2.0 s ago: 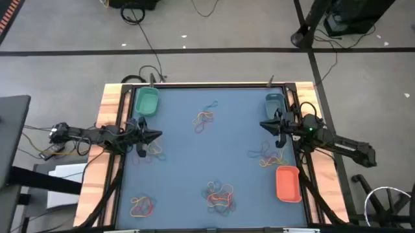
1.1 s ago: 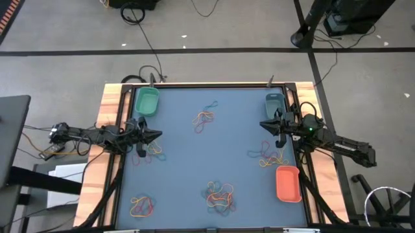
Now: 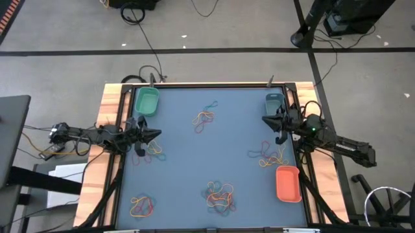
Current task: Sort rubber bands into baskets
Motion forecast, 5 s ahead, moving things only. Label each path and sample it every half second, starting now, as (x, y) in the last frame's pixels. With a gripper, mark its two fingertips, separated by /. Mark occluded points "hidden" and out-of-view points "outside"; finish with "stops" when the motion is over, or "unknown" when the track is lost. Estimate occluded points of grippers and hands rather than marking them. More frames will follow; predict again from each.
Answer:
robot's left gripper: (162, 133)/(162, 133) (163, 129)/(163, 130) (174, 121)/(176, 126) (193, 115)/(196, 120) (193, 112)/(196, 116) (195, 115)/(198, 119) (196, 116)/(199, 121) (195, 119)/(196, 120) (186, 110)/(186, 110) (156, 90)/(156, 90) (143, 91)/(143, 91)
robot's right gripper: (262, 116)/(262, 115) (255, 121)/(255, 120) (247, 112)/(247, 111) (243, 117)/(244, 116) stops

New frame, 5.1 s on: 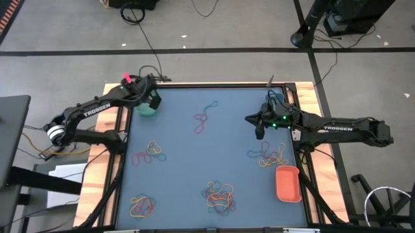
robot's left gripper: (144, 93)/(144, 93) (140, 96)/(146, 100) (153, 121)/(158, 126) (168, 138)/(170, 144) (187, 134)/(188, 141) (189, 119)/(190, 123) stops
robot's right gripper: (245, 119)/(245, 118) (245, 126)/(246, 125) (241, 138)/(242, 137) (244, 153)/(244, 152) (261, 143)/(262, 142) (278, 143)/(281, 141) (277, 146)/(280, 143) (280, 145)/(282, 141) (283, 149)/(285, 145) (284, 147)/(284, 147) (271, 139)/(271, 139)

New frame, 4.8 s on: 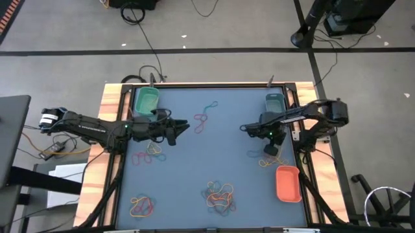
yellow rubber band: (278, 153) (262, 146) (230, 136) (212, 130) (207, 130) (207, 130) (193, 121) (157, 112) (149, 107) stops
robot's left gripper: (188, 122)/(190, 125) (191, 123)/(192, 127) (203, 126)/(204, 132) (208, 125)/(210, 135) (212, 130)/(212, 139) (212, 132)/(212, 132) (195, 117)/(195, 117) (163, 100)/(163, 100) (148, 94)/(148, 94) (144, 96)/(149, 96) (140, 94)/(148, 94)
robot's right gripper: (280, 142)/(280, 142) (254, 131)/(254, 131) (229, 129)/(229, 128) (217, 131)/(217, 131) (211, 131)/(211, 131) (210, 133)/(211, 131) (218, 136)/(222, 131) (220, 147)/(223, 142) (220, 149)/(224, 144) (224, 150)/(228, 145) (231, 146)/(234, 140)

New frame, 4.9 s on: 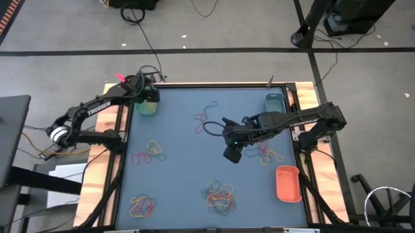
yellow rubber band: (271, 157) (271, 157) (271, 157) (271, 157) (262, 158) (247, 158) (232, 159) (226, 156) hidden hidden hidden
teal rubber band: (255, 152) hidden hidden hidden hidden hidden hidden (236, 160) stops
robot's left gripper: (141, 96)/(149, 95) (154, 97)/(161, 98) (182, 105)/(187, 109) (185, 108)/(189, 113) (186, 110)/(190, 116) (189, 116)/(192, 121) (203, 131)/(203, 140) (216, 139)/(215, 148) (219, 142)/(217, 151) (227, 146)/(225, 152) (224, 146)/(224, 146)
robot's right gripper: (230, 146)/(233, 140) (240, 153)/(243, 148) (257, 167)/(260, 163) (260, 166)/(263, 162) (260, 166)/(263, 163) (252, 165)/(252, 164) (235, 162)/(235, 162) (227, 154)/(227, 154) (222, 150)/(222, 150) (219, 149)/(219, 149) (219, 148)/(220, 145)

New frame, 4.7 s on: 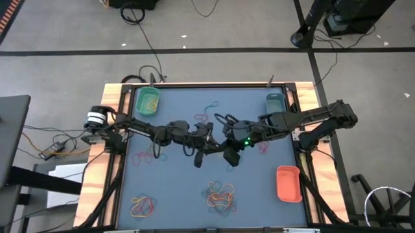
robot's left gripper: (226, 150)/(226, 150) (218, 136)/(218, 136) (189, 105)/(189, 105) (153, 89)/(153, 89) (142, 92)/(142, 92) (142, 97)/(147, 98) (150, 95)/(155, 96) (151, 122)/(153, 125) (159, 141)/(160, 145) (164, 142)/(165, 146) (157, 144)/(160, 148)
robot's right gripper: (219, 149)/(219, 149) (219, 148)/(221, 143) (221, 145)/(224, 139) (222, 145)/(225, 140) (221, 145)/(225, 140) (220, 148)/(224, 143) (200, 159)/(202, 154) (195, 152)/(197, 148) (213, 151)/(216, 146) (219, 156)/(222, 150) (224, 156)/(227, 150)

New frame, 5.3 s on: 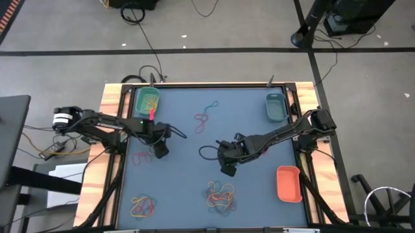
teal rubber band: hidden hidden hidden hidden hidden (160, 151) (170, 140) (170, 136) stops
robot's left gripper: (160, 141)/(163, 146) (160, 142)/(161, 146) (162, 139)/(163, 146) (162, 141)/(162, 147) (161, 145)/(161, 146) (167, 137)/(167, 137) (170, 108)/(170, 108) (153, 94)/(153, 94) (144, 91)/(144, 91) (142, 96)/(145, 98) (167, 106)/(170, 109)

